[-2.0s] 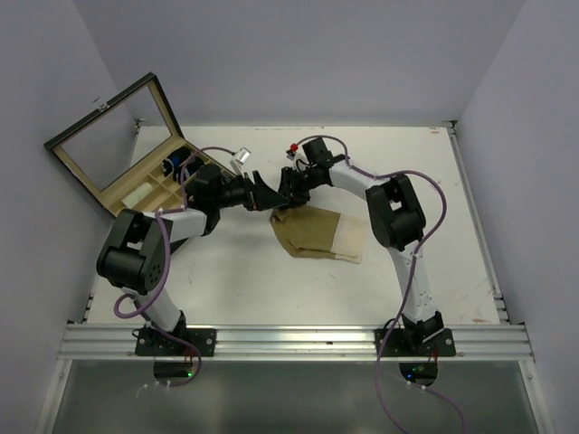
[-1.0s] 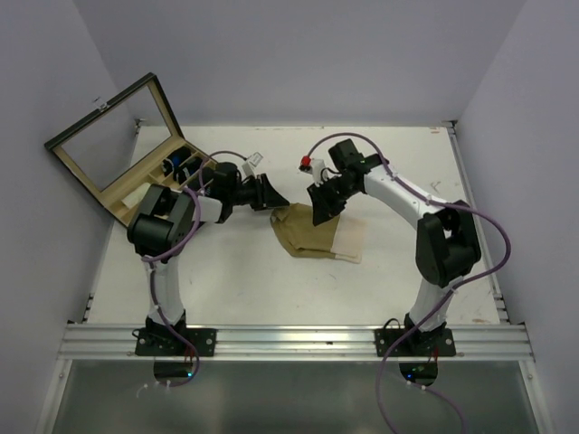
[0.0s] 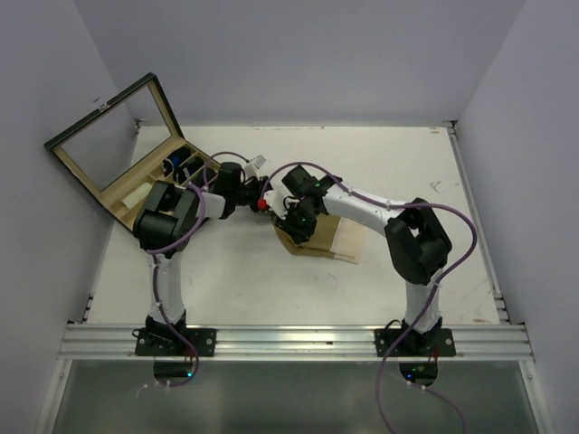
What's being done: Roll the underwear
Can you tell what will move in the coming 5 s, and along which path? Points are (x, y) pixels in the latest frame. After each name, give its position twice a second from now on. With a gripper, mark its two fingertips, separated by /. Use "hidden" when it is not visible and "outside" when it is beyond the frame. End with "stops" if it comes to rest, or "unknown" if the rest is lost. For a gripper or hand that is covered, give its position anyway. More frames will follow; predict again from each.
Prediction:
robot's right gripper: (297, 242)/(298, 237) (297, 245)/(299, 238) (301, 246)/(301, 246) (303, 248)/(303, 248) (306, 257)/(306, 252) (327, 242)/(328, 238) (330, 248)/(332, 245) (302, 253)/(303, 249) stops

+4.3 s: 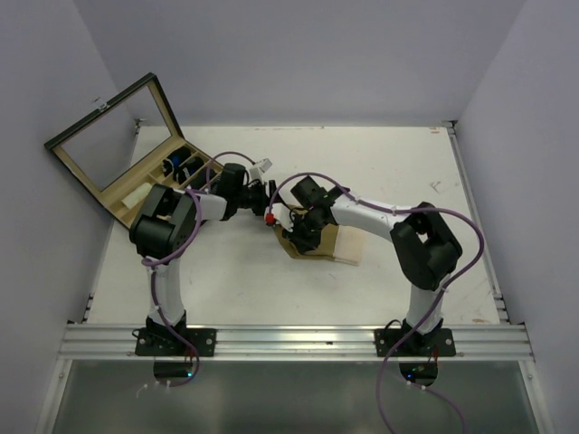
robot's left gripper: (283, 212)/(292, 212) (283, 212)/(292, 212) (283, 212)/(292, 212) (283, 212)/(292, 212) (280, 202)/(291, 203) (285, 208)/(293, 206) (284, 213)/(292, 212) (283, 213)/(292, 213) (279, 213)/(289, 214) (295, 204)/(301, 210) (314, 250)/(318, 251)
robot's right gripper: (300, 252)/(300, 250) (302, 254)/(302, 250) (303, 254)/(303, 254) (303, 260)/(303, 259) (302, 260)/(302, 260) (302, 260)/(302, 260) (308, 247)/(310, 238) (319, 220)/(323, 219) (327, 224)/(330, 224) (327, 221)/(331, 220) (333, 239)/(337, 240)

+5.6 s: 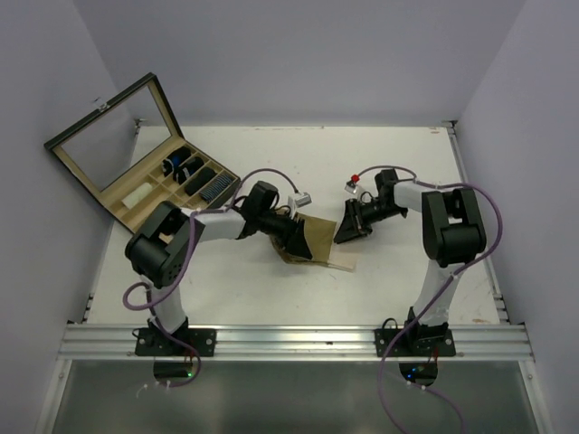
robot's left gripper: (307, 250)/(312, 256) (287, 214)/(293, 217) (281, 213)/(287, 214) (298, 219)/(301, 231) (290, 248)/(286, 259) (294, 261)/(290, 270) (295, 257)/(293, 267) (293, 254)/(289, 270) (285, 246)/(284, 262) (289, 252)/(285, 266) (295, 260)/(292, 270)
robot's right gripper: (334, 240)/(336, 241) (332, 228)/(334, 229) (335, 230)/(337, 232) (330, 237)/(332, 237) (310, 245)/(312, 244) (311, 248)/(315, 247) (351, 249)/(355, 240) (355, 273)/(354, 261) (349, 273)/(348, 266) (346, 267)/(346, 266) (349, 270)/(349, 270)

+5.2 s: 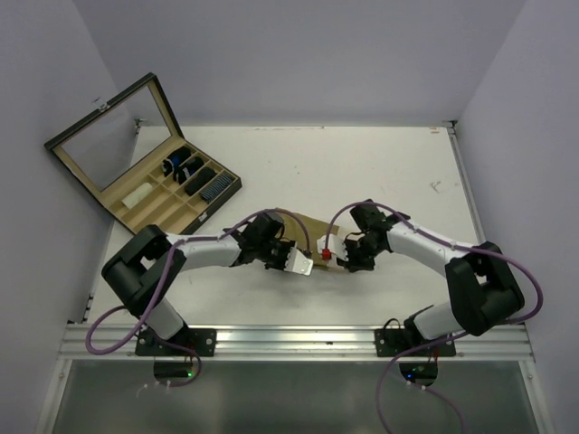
robot's left gripper: (295, 261)/(295, 263) (295, 270)/(295, 270) (306, 250)/(306, 250) (305, 236)/(305, 236) (307, 235)/(307, 235) (308, 231)/(308, 231) (312, 222)/(309, 231) (312, 179)/(311, 207) (262, 204)/(277, 225) (273, 221)/(288, 237) (293, 200)/(307, 214)
robot's right gripper: (350, 270)/(350, 270) (352, 281)/(352, 281) (356, 270)/(356, 270) (359, 259)/(359, 259) (359, 252)/(359, 252) (360, 250)/(360, 250) (361, 250)/(361, 249) (367, 216)/(369, 215) (353, 232)/(353, 232) (345, 252)/(345, 252) (334, 261)/(334, 261)

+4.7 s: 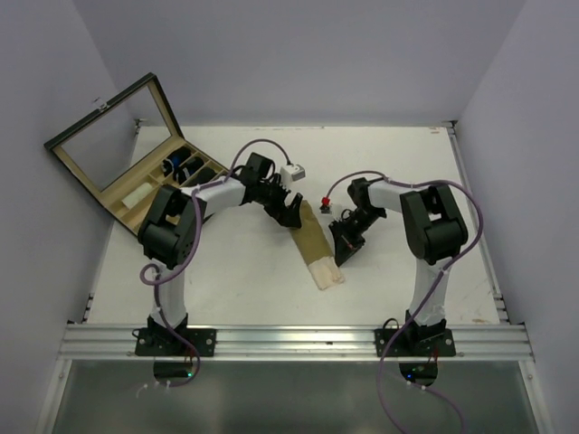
robot's left gripper: (287, 211)/(301, 225) (269, 173)/(287, 190) (257, 192)/(273, 208) (277, 213)/(286, 223) (286, 206)/(296, 216) (264, 181)/(275, 200) (288, 250)/(286, 270) (304, 266)/(300, 284) (313, 272)/(311, 280) (309, 279)/(306, 288) (311, 281)/(310, 284)
robot's right gripper: (336, 265)/(336, 265) (353, 227)/(353, 227) (337, 198)/(341, 196) (335, 246)/(336, 245) (323, 245)/(324, 245) (334, 234)/(338, 230) (320, 267)/(322, 266) (313, 263)/(316, 262) (314, 272)/(315, 272) stops

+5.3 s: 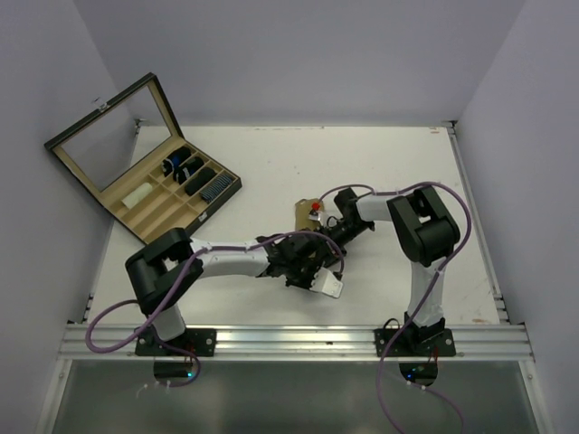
olive underwear with cream waistband: (310, 242) (309, 242) (308, 242) (308, 240) (306, 237) (301, 236) stops
robot's left gripper: (311, 283)/(311, 283) (308, 280)/(308, 280) (302, 276)/(302, 276) (302, 274)/(302, 274) (300, 273)/(300, 273) (293, 265)/(293, 265) (284, 254)/(284, 256) (256, 224)/(257, 237) (277, 259)/(272, 271) (283, 260)/(277, 269) (283, 263)/(283, 263)
robot's right gripper: (314, 271)/(315, 271) (338, 233)/(344, 227) (337, 260)/(339, 250) (306, 282)/(306, 265) (301, 282)/(302, 266) (294, 268)/(294, 266) (286, 269)/(286, 268) (286, 266)/(286, 266) (285, 269)/(285, 269) (286, 269)/(286, 269) (290, 258)/(292, 257)

